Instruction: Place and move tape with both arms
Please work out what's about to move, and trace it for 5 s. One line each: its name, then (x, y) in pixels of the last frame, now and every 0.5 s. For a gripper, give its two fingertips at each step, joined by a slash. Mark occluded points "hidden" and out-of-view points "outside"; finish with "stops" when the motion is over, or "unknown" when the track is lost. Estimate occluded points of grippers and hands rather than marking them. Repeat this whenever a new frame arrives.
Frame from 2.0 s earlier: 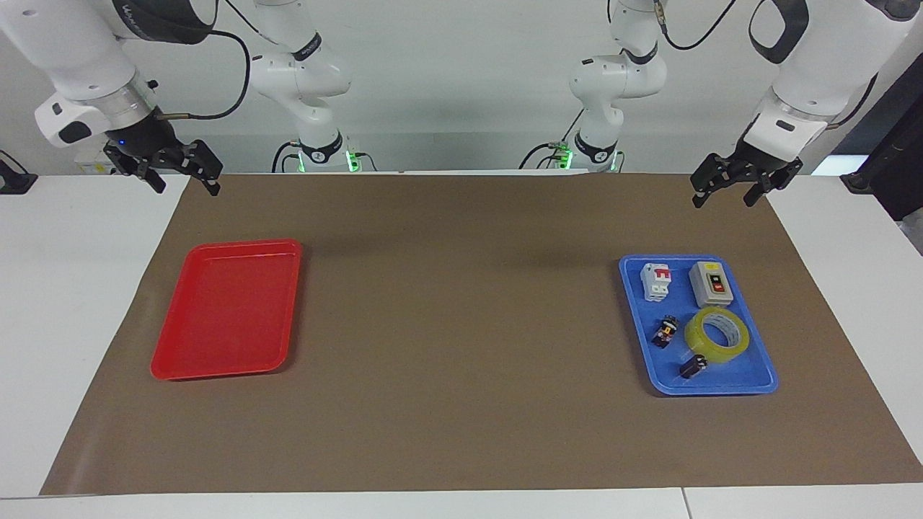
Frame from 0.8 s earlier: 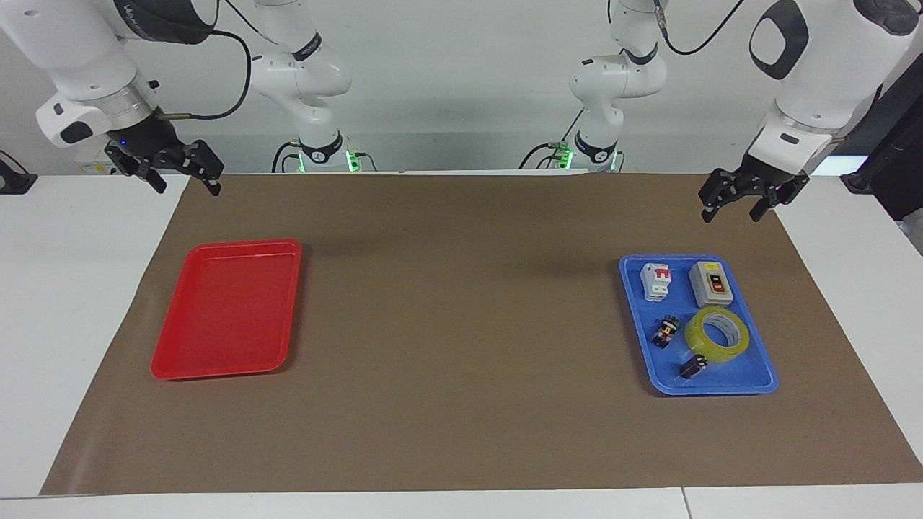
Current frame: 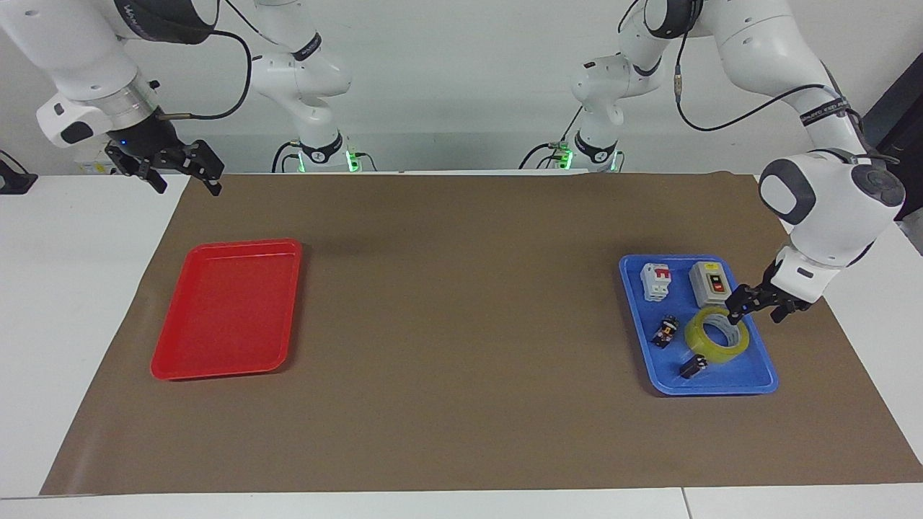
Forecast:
yellow tape roll: (717, 334) (717, 334) (717, 334) (714, 334) (717, 328) (710, 292) (591, 294) (494, 297) (455, 301) stops
robot's left gripper: (736, 320)/(776, 318) (721, 331)/(757, 328) (717, 334)/(751, 332) (726, 335)/(740, 334) (739, 328)/(747, 327) (733, 291)/(743, 290) (599, 292)/(608, 291) (503, 293)/(512, 291) (468, 302)/(479, 300) (485, 290)/(524, 281) (586, 260)/(627, 251)
robot's right gripper: (164, 189)/(215, 192) (165, 189)/(216, 192) (164, 189)/(215, 192) (164, 189)/(215, 192) (165, 189)/(216, 192) (165, 189)/(216, 192) (165, 189)/(216, 192) (202, 204)/(254, 200) (224, 208)/(276, 204) (235, 207)/(286, 201) (320, 212)/(369, 207)

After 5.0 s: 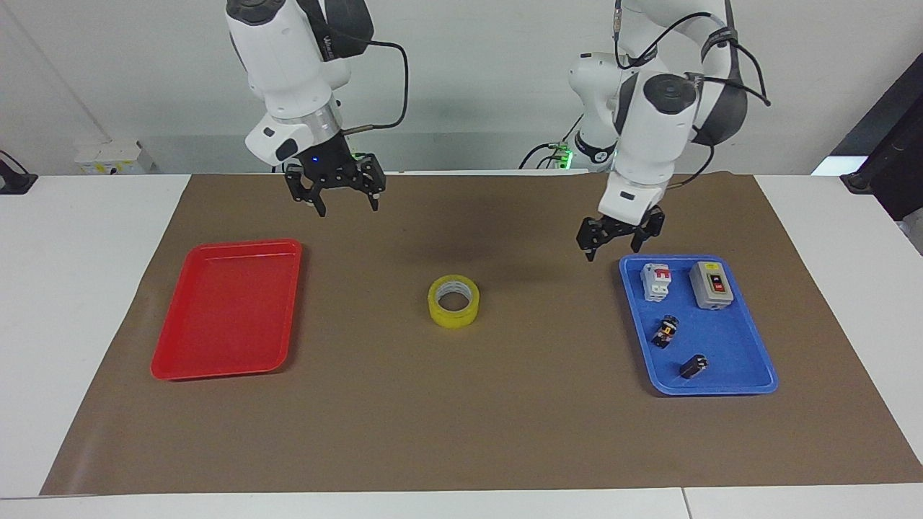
yellow tape roll: (453, 301) (453, 301) (453, 301) (453, 301) (453, 301) (453, 301) (452, 303) (445, 304) (363, 307) (245, 298) (238, 294)
robot's left gripper: (591, 259)/(632, 250) (691, 224)/(734, 218) (704, 209)/(750, 204) stops
robot's right gripper: (324, 213)/(372, 208) (355, 244)/(402, 239) (352, 251)/(399, 247) (389, 277)/(432, 272) (413, 296)/(452, 291) (418, 301)/(447, 298) (420, 306)/(442, 304) (419, 307)/(428, 306) (335, 308)/(345, 307) (213, 301)/(224, 300) (209, 294)/(219, 294)

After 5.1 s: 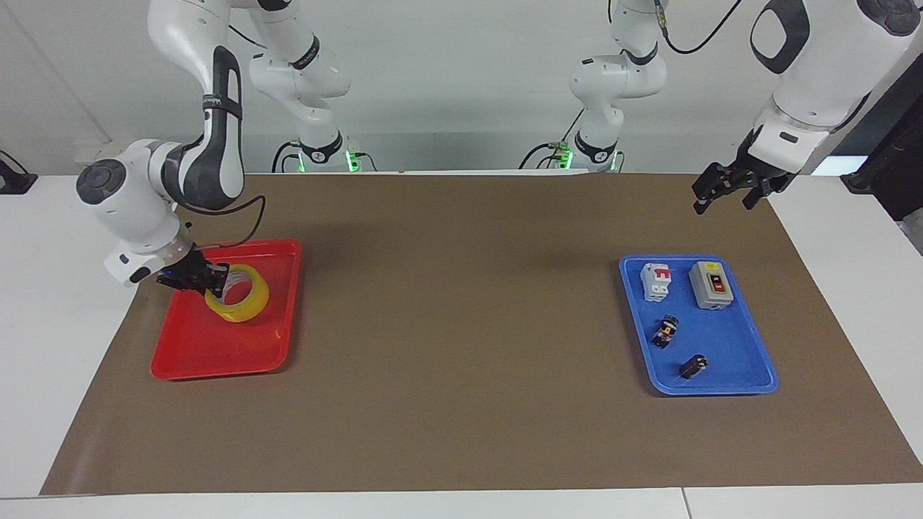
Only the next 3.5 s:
robot's right gripper: (208, 295)/(218, 295) (196, 299)/(205, 298) (198, 298)/(210, 297) (170, 293)/(214, 289) (159, 229)/(208, 226) (144, 181)/(195, 178) (147, 179)/(198, 176) (138, 176)/(192, 174)

